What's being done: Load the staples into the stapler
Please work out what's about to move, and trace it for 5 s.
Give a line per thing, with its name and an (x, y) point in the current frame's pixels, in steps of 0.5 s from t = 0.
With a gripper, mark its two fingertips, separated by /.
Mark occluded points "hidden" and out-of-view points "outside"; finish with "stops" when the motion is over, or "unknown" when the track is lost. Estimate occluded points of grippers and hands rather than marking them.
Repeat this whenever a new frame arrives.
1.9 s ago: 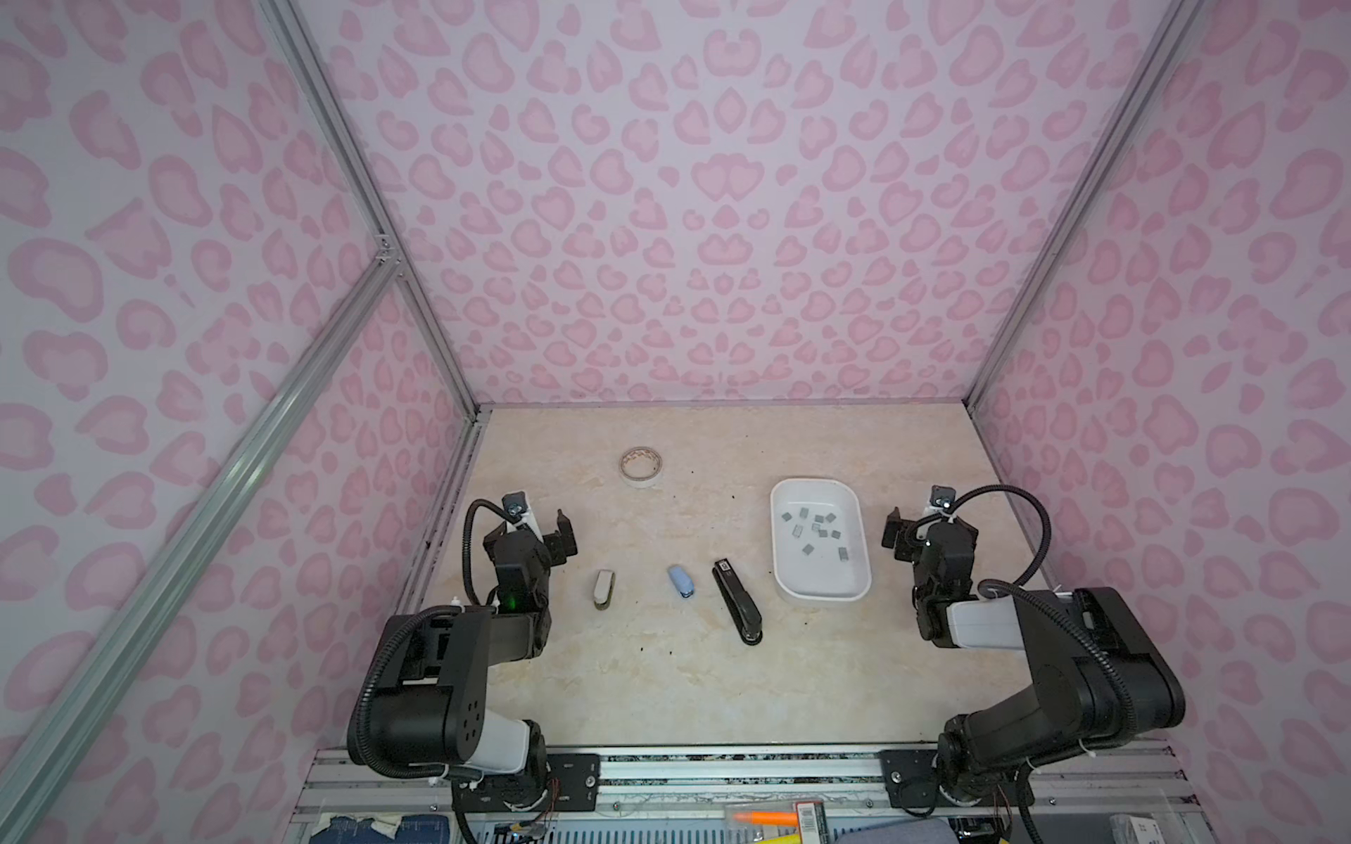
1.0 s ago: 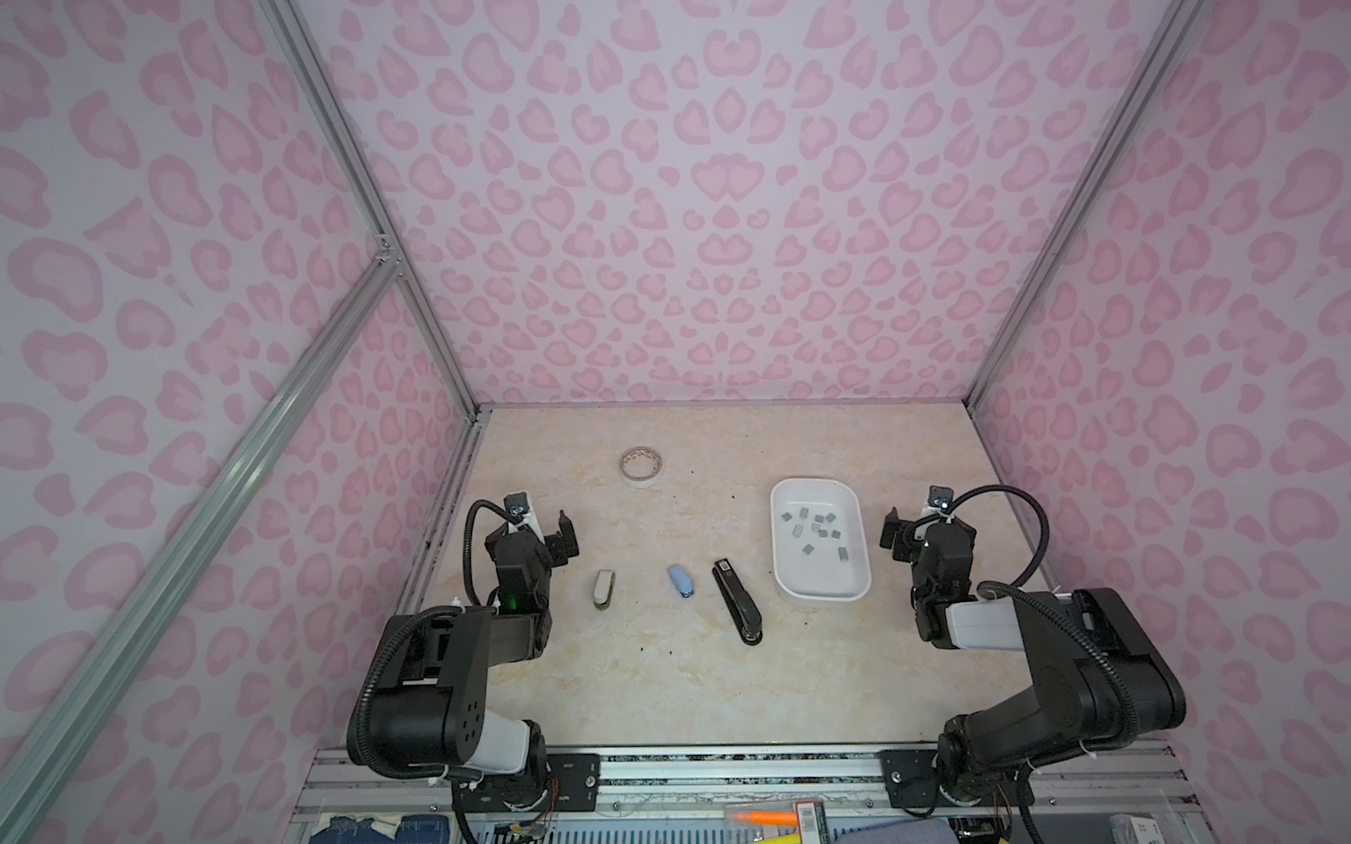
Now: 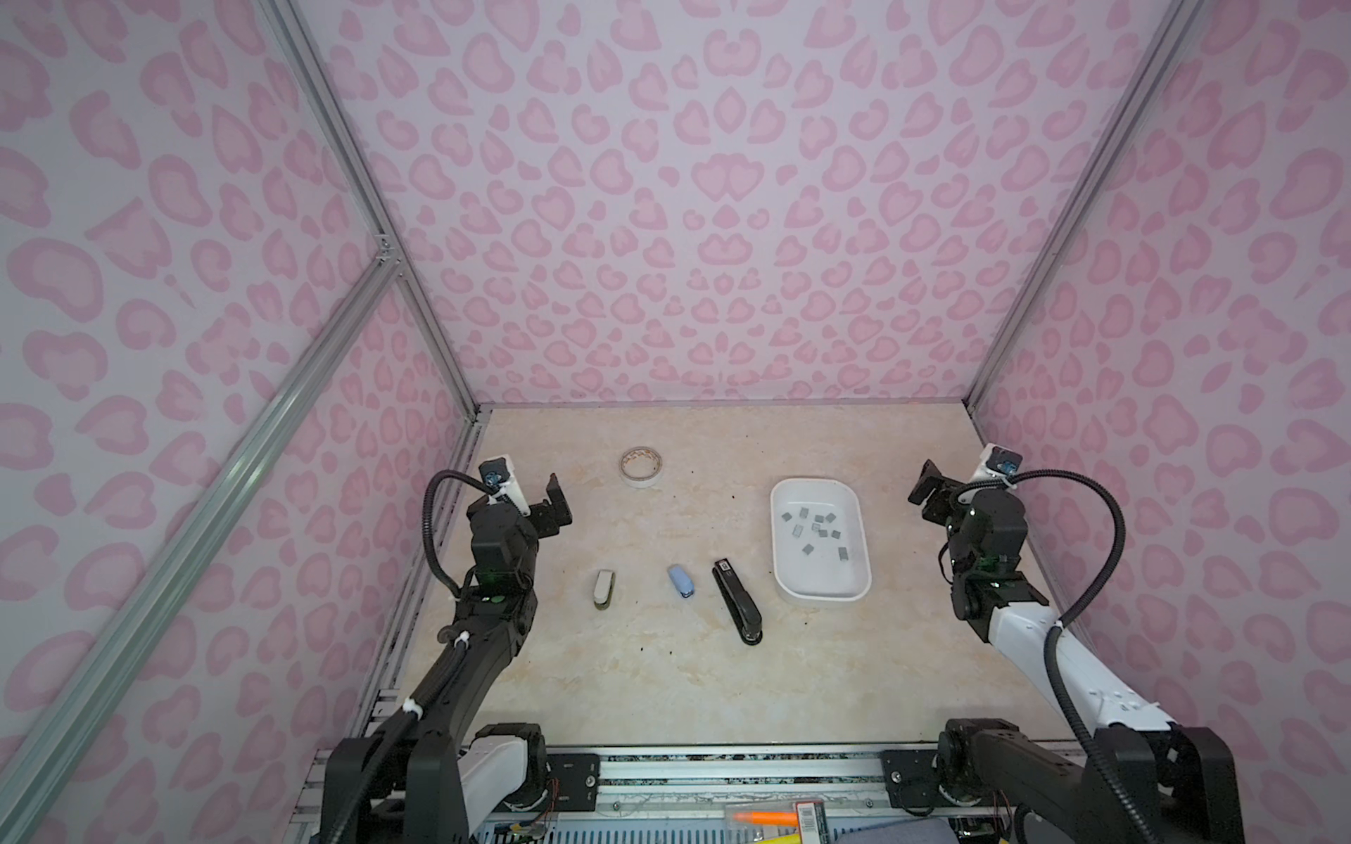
black stapler: (737, 601) (737, 601) (737, 601) (737, 601) (737, 601) (737, 599) (745, 589) (752, 573) (753, 561) stops
white tray of staples: (819, 538) (819, 538) (819, 538) (819, 538) (819, 538) (819, 538) (819, 538) (830, 525) (837, 515) stops
robot's left gripper: (499, 488)/(555, 477) (535, 504)/(579, 491) (538, 549)/(583, 545) (558, 548)/(603, 564) (592, 546)/(631, 565) (615, 541)/(654, 560) (673, 552)/(704, 590) (724, 553)/(741, 594) (748, 533)/(762, 569) (754, 533)/(769, 567) (772, 537)/(786, 568)
robot's right gripper: (924, 464)/(980, 483) (762, 578)/(798, 551) (747, 680)/(777, 644) (758, 653)/(791, 627) (726, 659)/(761, 632) (742, 637)/(777, 617) (758, 618)/(784, 606) (769, 592)/(797, 586) (777, 575)/(804, 573) (810, 547)/(834, 551) (865, 519)/(892, 527)

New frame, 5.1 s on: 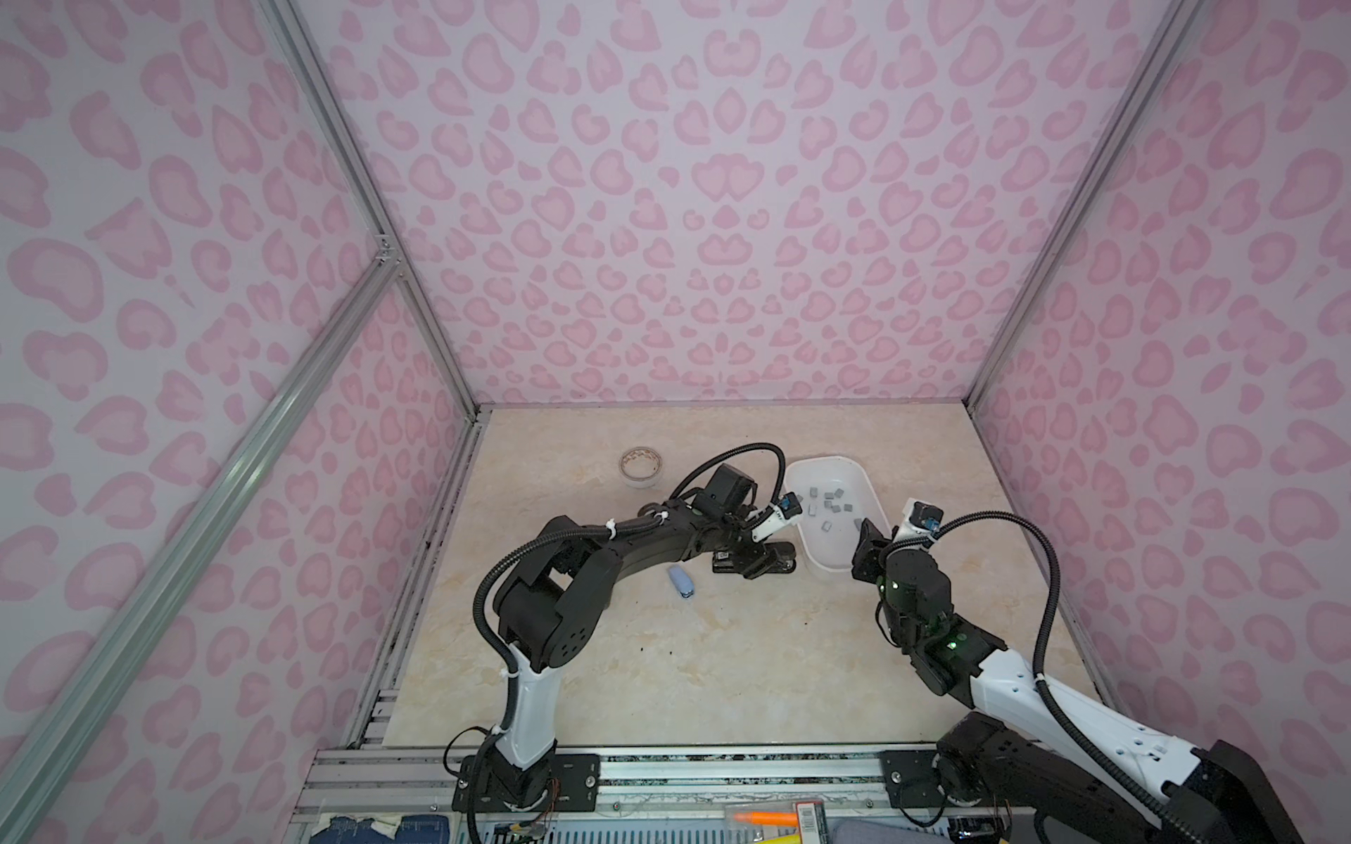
robot's left gripper: (772, 535)/(786, 566) (776, 533)/(789, 561) (774, 541)/(783, 561) (769, 534)/(775, 546) (747, 535)/(756, 548) (748, 539)/(757, 551) (751, 533)/(761, 545) (751, 538)/(760, 551) (746, 520)/(754, 534) (741, 533)/(749, 549) (743, 538)/(750, 554)
robot's right gripper: (865, 521)/(892, 528) (862, 524)/(889, 530) (862, 523)/(889, 529) (852, 528)/(880, 532) (818, 516)/(841, 516) (778, 531)/(798, 528) (771, 534)/(790, 531) (769, 538)/(786, 535) (770, 554)/(789, 550) (801, 536)/(824, 532) (764, 531)/(777, 531)

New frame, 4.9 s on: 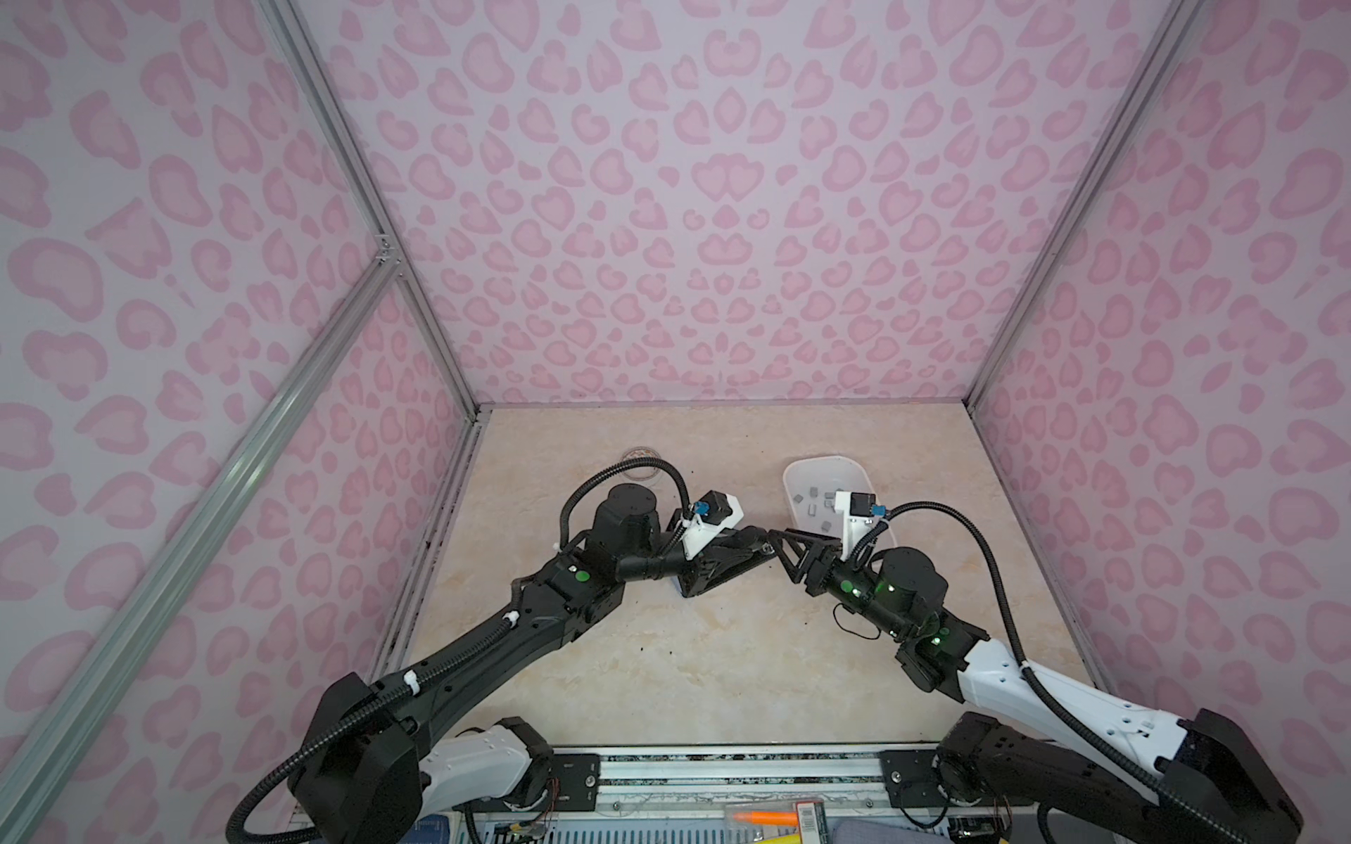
black stapler: (730, 563) (730, 563) (730, 563) (730, 565) (735, 565) (735, 567) (730, 574) (727, 588) (728, 605) (726, 613) (726, 616)
robot's left gripper: (744, 537)/(751, 553) (744, 536)/(750, 553) (749, 528)/(760, 555) (754, 527)/(765, 557) (754, 536)/(761, 552) (750, 537)/(756, 554) (741, 540)/(748, 556) (743, 560)/(748, 577) (743, 577)/(746, 595) (745, 584)/(747, 603) (745, 590)/(745, 608)
robot's right gripper: (769, 533)/(783, 532) (753, 535)/(757, 535) (750, 534)/(752, 535) (749, 538)/(750, 538) (753, 536)/(755, 536) (764, 543)/(772, 544) (787, 546)/(806, 540) (758, 615)/(768, 586) (745, 631)/(754, 588) (742, 617)/(749, 582) (735, 612)/(736, 602)

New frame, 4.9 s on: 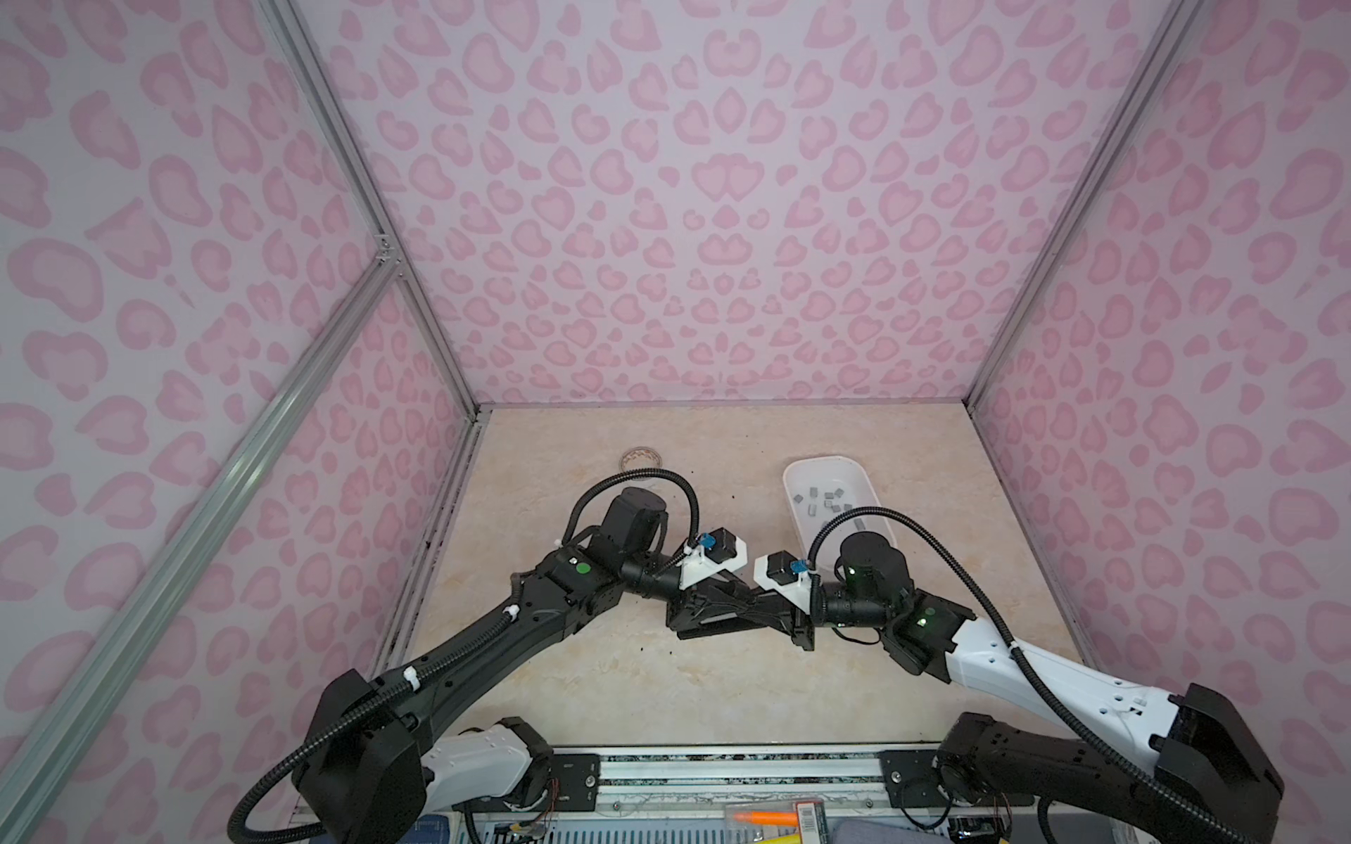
black stapler: (726, 616) (724, 616) (726, 613) (730, 599) (741, 590) (739, 558) (737, 564) (741, 552) (746, 542) stops
robot's left gripper: (745, 588)/(746, 607) (742, 585)/(743, 604) (736, 578)/(737, 599) (709, 555)/(711, 576) (678, 536)/(683, 558) (648, 493)/(667, 526) (630, 470)/(658, 497) (531, 540)/(580, 534) (502, 579)/(549, 556) stops
robot's right gripper: (736, 610)/(737, 600) (727, 622)/(728, 608) (731, 620)/(731, 613) (758, 615)/(758, 607) (780, 601)/(781, 593) (784, 580)/(786, 572) (778, 581)/(781, 574) (772, 579)/(778, 574) (766, 557)/(772, 554) (757, 561)/(763, 559) (742, 557)/(768, 548)

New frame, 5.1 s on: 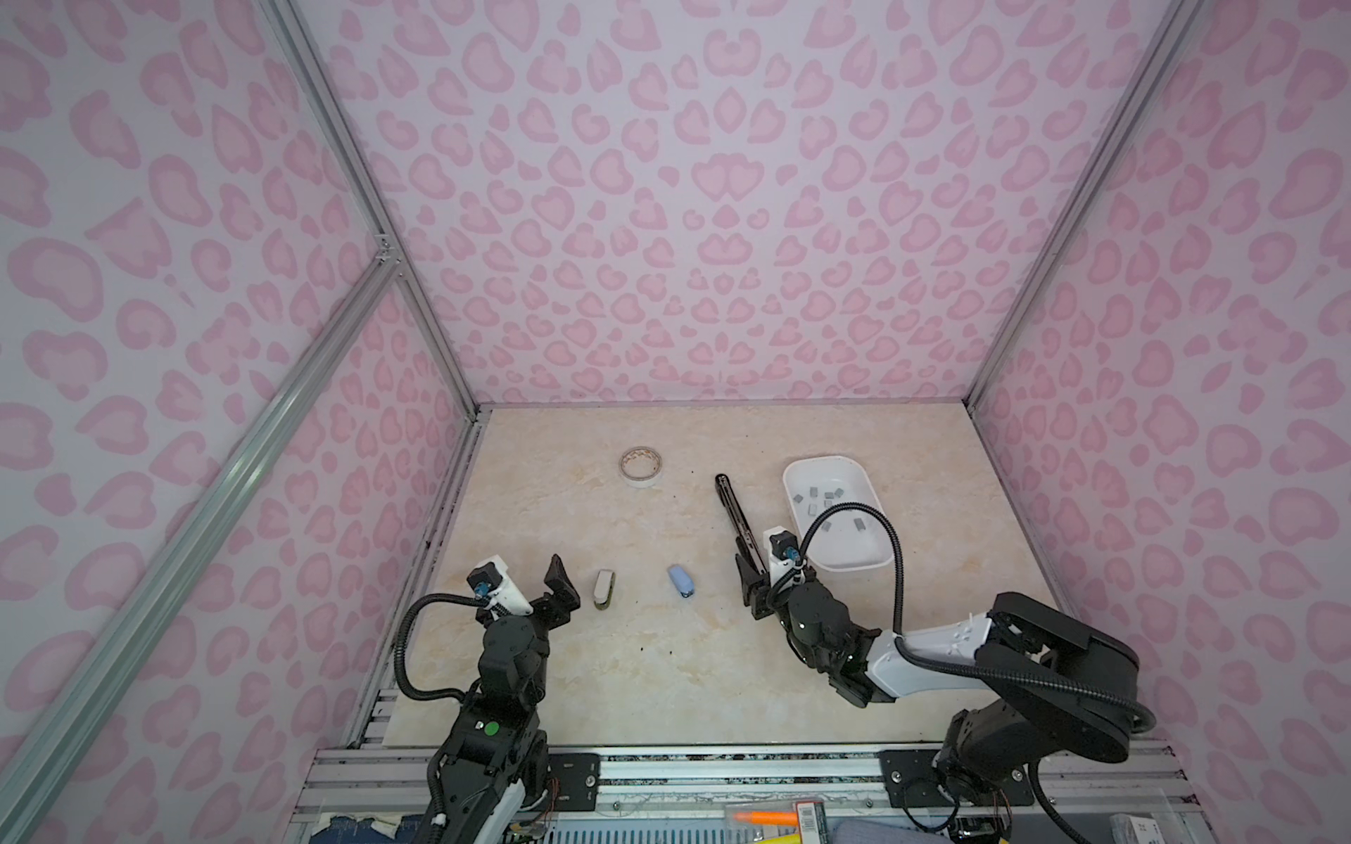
robot's left gripper: (508, 578)/(556, 557) (515, 574)/(564, 557) (518, 573)/(566, 556) (528, 568)/(576, 555) (621, 558)/(657, 566) (663, 554)/(693, 566) (677, 554)/(700, 563) (682, 558)/(693, 563) stops
robot's right gripper: (737, 557)/(770, 545) (681, 598)/(711, 572) (686, 590)/(713, 570) (696, 568)/(720, 553) (719, 554)/(750, 537) (829, 537)/(871, 530) (842, 544)/(879, 540) (827, 544)/(861, 536) stops

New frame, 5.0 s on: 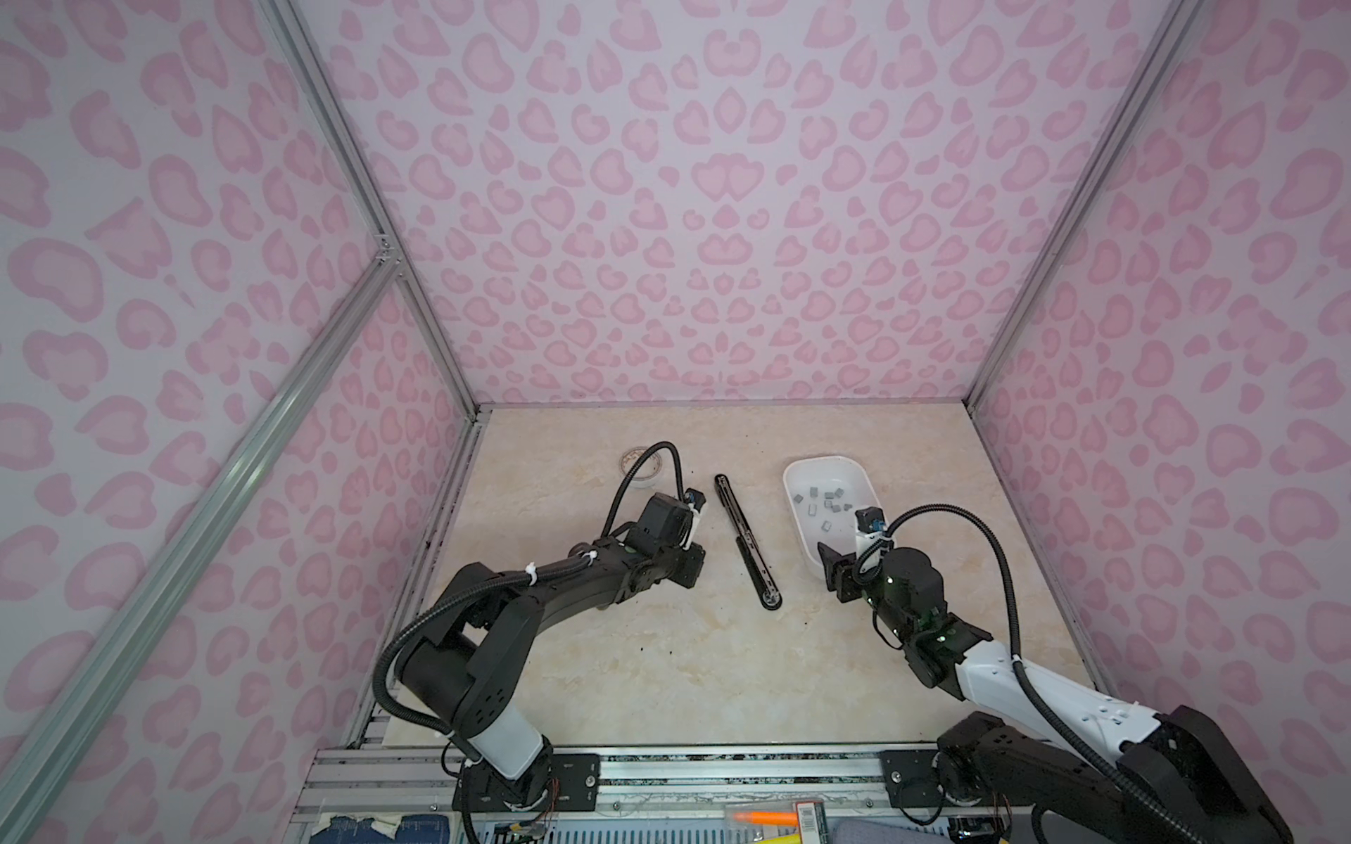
small blue stapler: hidden (703, 576) (701, 583) (695, 582) (688, 580) (683, 582) (692, 601) (703, 626) (705, 631) (708, 620) (713, 603)
robot's left gripper: (691, 553)/(702, 558) (705, 570)/(715, 579) (704, 577)/(713, 587) (698, 576)/(708, 586) (689, 565)/(699, 576) (686, 563)/(696, 573) (698, 575)/(706, 588) (719, 617)/(722, 635) (718, 619)/(720, 637) (716, 616)/(719, 635) (607, 547)/(661, 563)
robot's right gripper: (818, 545)/(852, 536) (752, 563)/(769, 549) (715, 567)/(723, 559) (703, 572)/(709, 566) (700, 591)/(706, 585) (682, 613)/(688, 604) (711, 648)/(730, 603) (711, 672)/(715, 623) (690, 655)/(691, 635) (688, 649)/(688, 636) (717, 605)/(723, 597)

